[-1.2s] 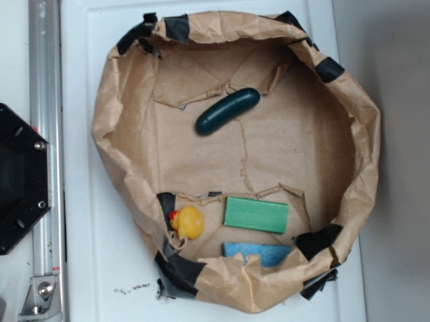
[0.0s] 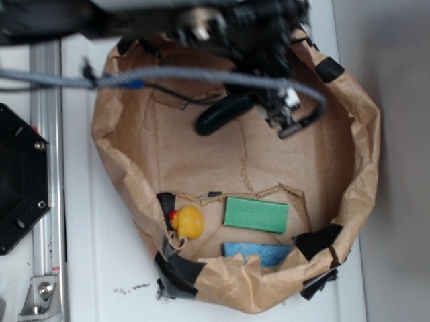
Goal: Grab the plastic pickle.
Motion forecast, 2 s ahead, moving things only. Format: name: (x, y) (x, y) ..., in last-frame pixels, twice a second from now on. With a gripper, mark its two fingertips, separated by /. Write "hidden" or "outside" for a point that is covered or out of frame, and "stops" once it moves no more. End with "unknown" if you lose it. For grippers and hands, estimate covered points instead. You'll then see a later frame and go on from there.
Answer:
black robot gripper: (270, 121)/(241, 62) (234, 177)/(215, 104) (236, 152)/(208, 89) (239, 144)/(208, 85) (243, 147)/(212, 87)

